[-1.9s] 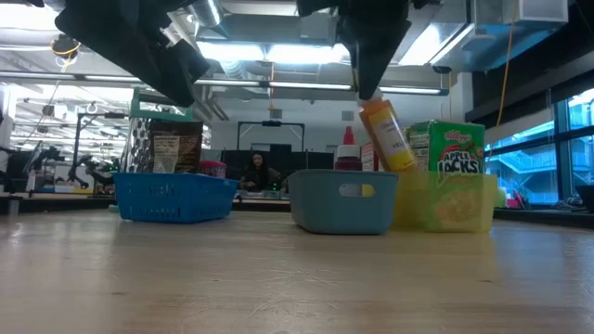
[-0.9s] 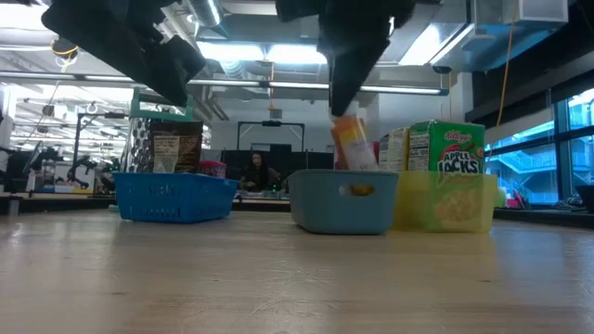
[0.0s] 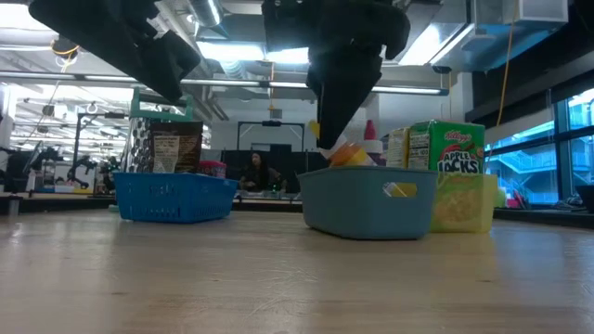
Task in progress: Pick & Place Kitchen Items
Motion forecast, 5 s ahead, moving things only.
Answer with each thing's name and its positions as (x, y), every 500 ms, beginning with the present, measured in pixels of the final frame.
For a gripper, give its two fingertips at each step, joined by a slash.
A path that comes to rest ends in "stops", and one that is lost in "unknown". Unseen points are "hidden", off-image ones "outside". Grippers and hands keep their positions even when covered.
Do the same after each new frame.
orange squeeze bottle with yellow nozzle: (363, 172) (358, 165) (358, 161) (366, 153) (377, 157) (366, 158) (358, 159) (362, 167) (372, 172) (378, 174) (378, 174)
robot's left gripper: (176, 101)/(141, 79) (177, 101)/(141, 80) (180, 100)/(146, 79) (192, 90)/(161, 66) (216, 60)/(189, 29) (229, 54)/(206, 22) (229, 55)/(206, 22) (235, 44)/(212, 11) (237, 43)/(213, 9) (243, 31)/outside (243, 31)/outside
robot's right gripper: (324, 146)/(322, 147) (316, 137)/(315, 137) (324, 132)/(323, 131) (337, 123)/(336, 124) (355, 127)/(353, 127) (346, 121)/(344, 119) (339, 129)/(337, 127) (346, 135)/(346, 134) (349, 138)/(348, 137) (351, 139)/(349, 138) (344, 112)/(343, 113)

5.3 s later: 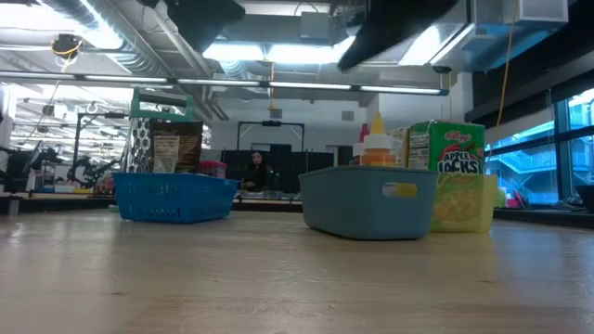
robot's left gripper: (241, 19)/outside (217, 5)/outside (184, 23)/(170, 6) (165, 26)/(165, 26) (137, 3)/(137, 3) (117, 8)/(117, 8) (129, 32)/(128, 32) (130, 67)/(130, 67) stops
robot's right gripper: (340, 74)/(341, 74) (349, 55)/(354, 54) (344, 60)/(348, 61) (426, 38)/(426, 38) (473, 56)/(473, 56) (483, 16)/(483, 17) (486, 55)/(485, 55) (488, 65)/(488, 66) (485, 100)/(485, 100) stops

